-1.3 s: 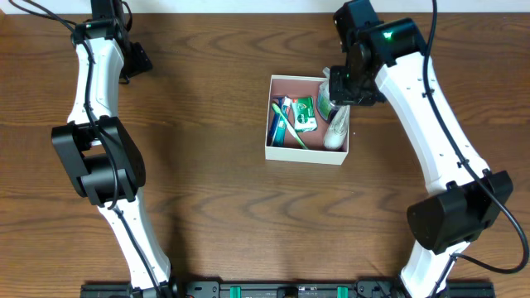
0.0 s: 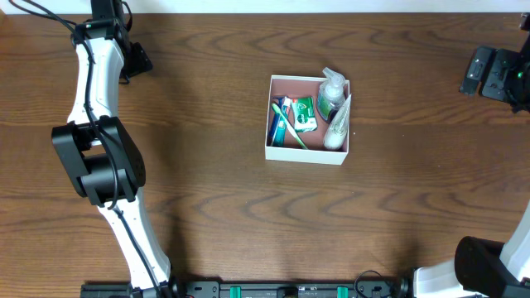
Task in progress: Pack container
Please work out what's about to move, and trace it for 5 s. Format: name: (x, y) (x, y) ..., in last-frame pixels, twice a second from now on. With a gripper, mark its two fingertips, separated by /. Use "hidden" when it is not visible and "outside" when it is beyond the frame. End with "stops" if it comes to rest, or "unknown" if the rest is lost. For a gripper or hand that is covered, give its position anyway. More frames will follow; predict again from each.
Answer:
robot's right gripper: (469, 75)/(527, 92) (463, 73)/(520, 90) (471, 57)/outside (471, 69)/outside (435, 123)/(492, 124) (415, 154)/(465, 157) (410, 160)/(459, 163) (394, 166)/(440, 165) stops

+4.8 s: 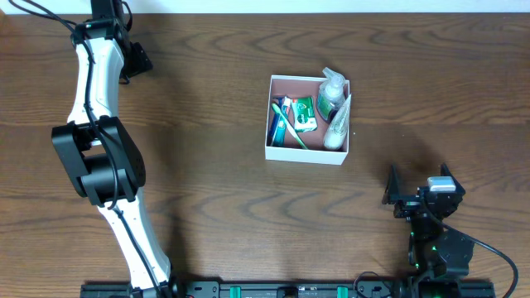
robot's left gripper: (100, 82)/(135, 68) (100, 82)/(135, 69) (114, 76)/(153, 64) (110, 66)/(151, 49) (109, 117)/(152, 99) (113, 163)/(156, 147) (118, 176)/(160, 162) stops

